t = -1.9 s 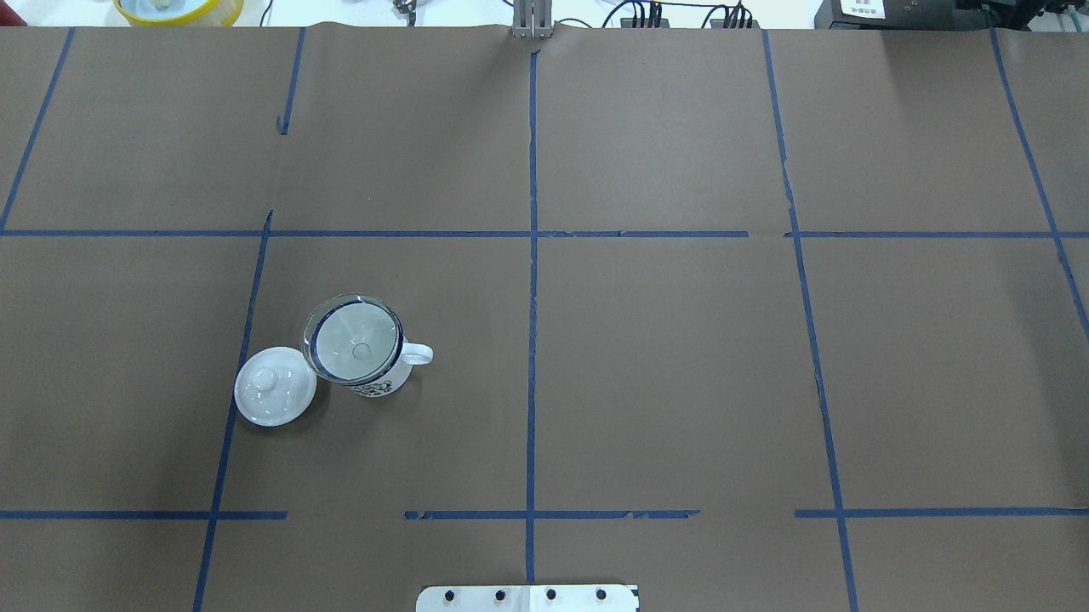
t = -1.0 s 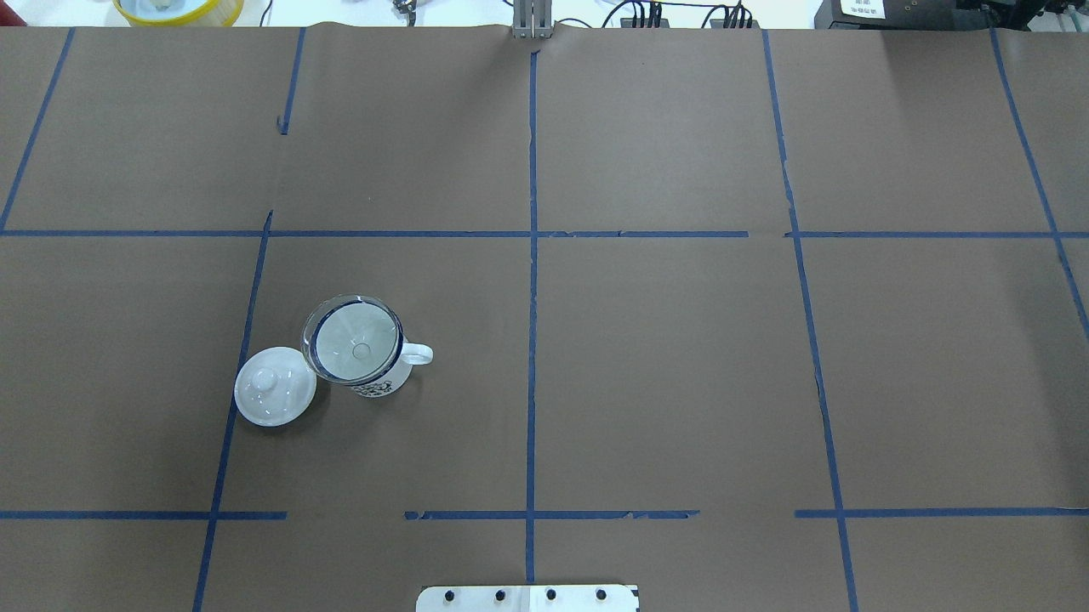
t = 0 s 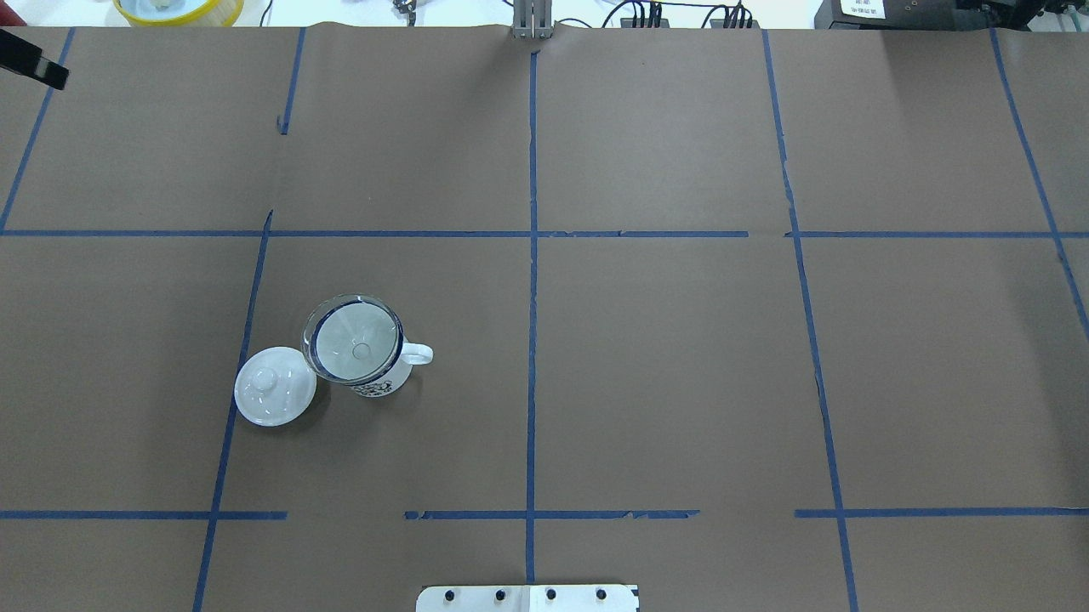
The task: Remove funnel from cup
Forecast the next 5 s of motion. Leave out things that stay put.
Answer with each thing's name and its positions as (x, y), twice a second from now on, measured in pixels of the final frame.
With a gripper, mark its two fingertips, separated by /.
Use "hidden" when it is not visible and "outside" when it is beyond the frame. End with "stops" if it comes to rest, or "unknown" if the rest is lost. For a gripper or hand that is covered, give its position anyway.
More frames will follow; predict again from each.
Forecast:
clear glass funnel: (354, 340) (354, 340) (354, 340) (354, 340) (354, 340) (339, 337) (318, 276) (331, 188) (344, 141) (348, 134) (352, 143)
robot's left gripper: (30, 68)/(95, 91) (201, 193)/(263, 207) (314, 287)/(386, 287) (358, 330)/(426, 329) (384, 344)/(424, 344) (390, 343)/(393, 343) (366, 268)/(369, 268) (370, 144)/(372, 142) (352, 90)/(353, 87) (355, 103)/(357, 100) (357, 117)/(366, 98)

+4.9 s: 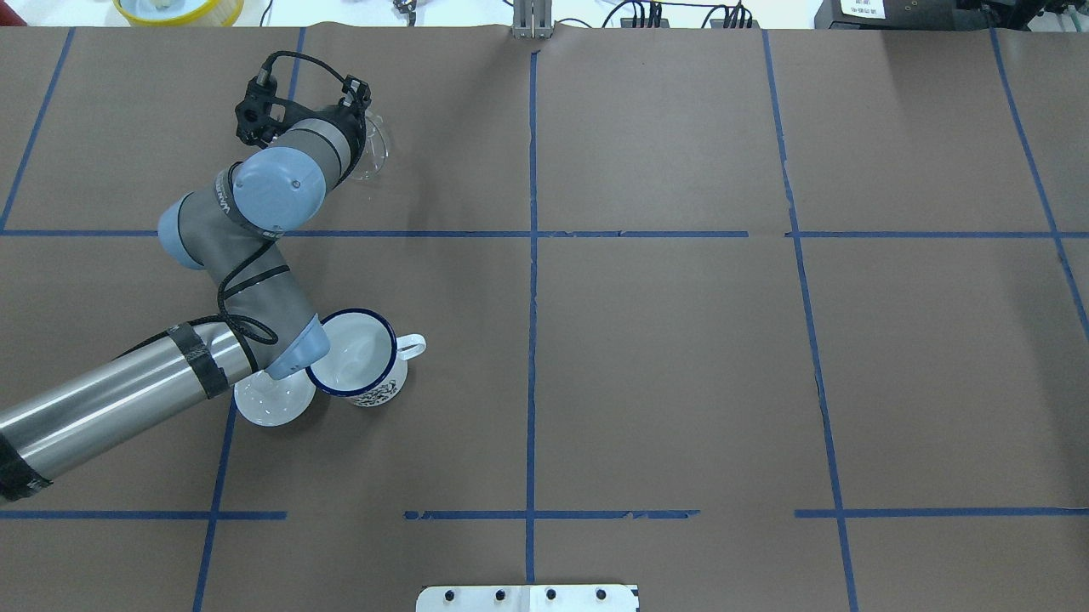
robot's left gripper: (357, 117)/(363, 100) (351, 117)/(380, 77) (278, 151)/(339, 125) (137, 190)/(214, 200) (172, 286)/(242, 301) (220, 337)/(282, 356) (233, 357)/(289, 376) (243, 363)/(283, 377) stops

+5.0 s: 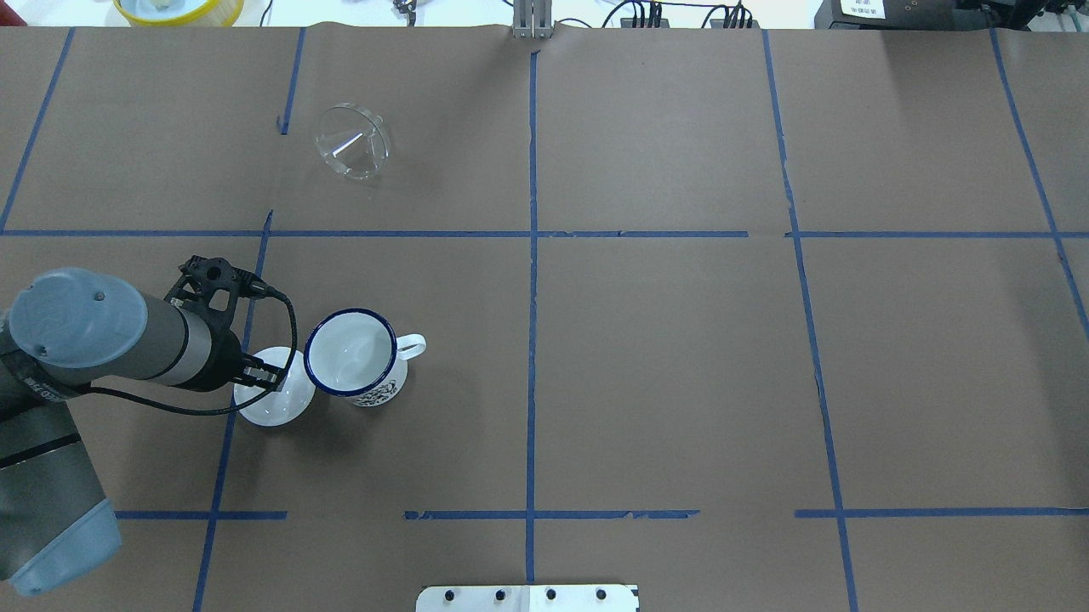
white lid with knob: (274, 386) (272, 386) (243, 366) (249, 321) (321, 324) (348, 345) (351, 346) (352, 343) (353, 343) (350, 349) (348, 354)
robot's left gripper: (248, 369)/(280, 380) (251, 371)/(280, 381) (226, 359)/(249, 366) (196, 292)/(223, 298) (300, 304)/(329, 308) (328, 330)/(356, 333) (328, 330)/(356, 333) (331, 328)/(359, 331) (333, 328)/(360, 331) (328, 332)/(356, 335) (326, 342)/(353, 346)

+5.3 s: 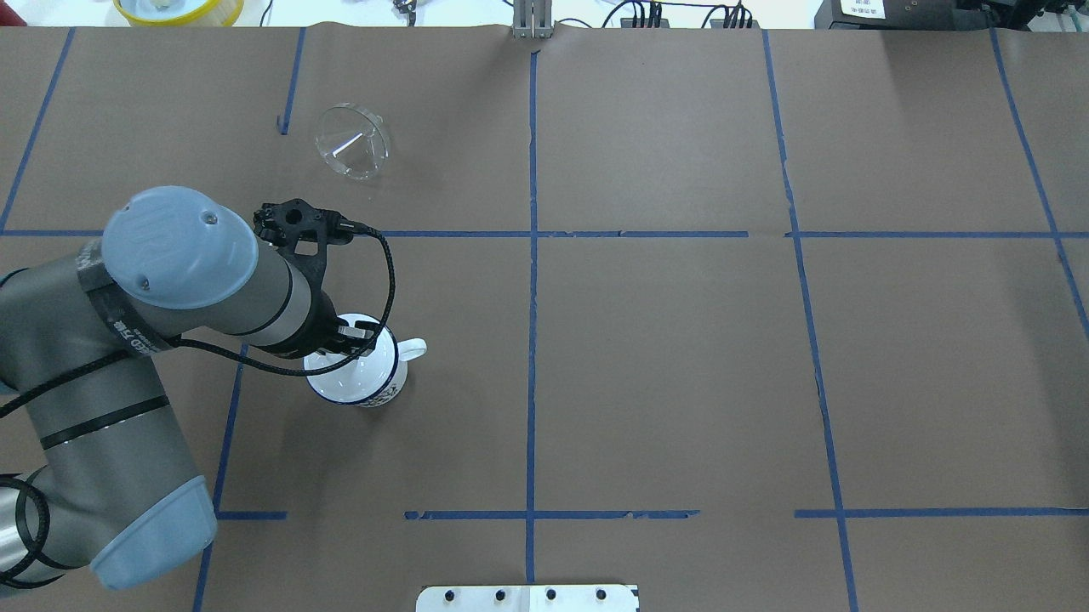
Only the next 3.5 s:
robot's left gripper: (328, 346)/(355, 349) (327, 345)/(356, 349) (284, 324)/(356, 340) (108, 225)/(174, 261) outside outside outside outside

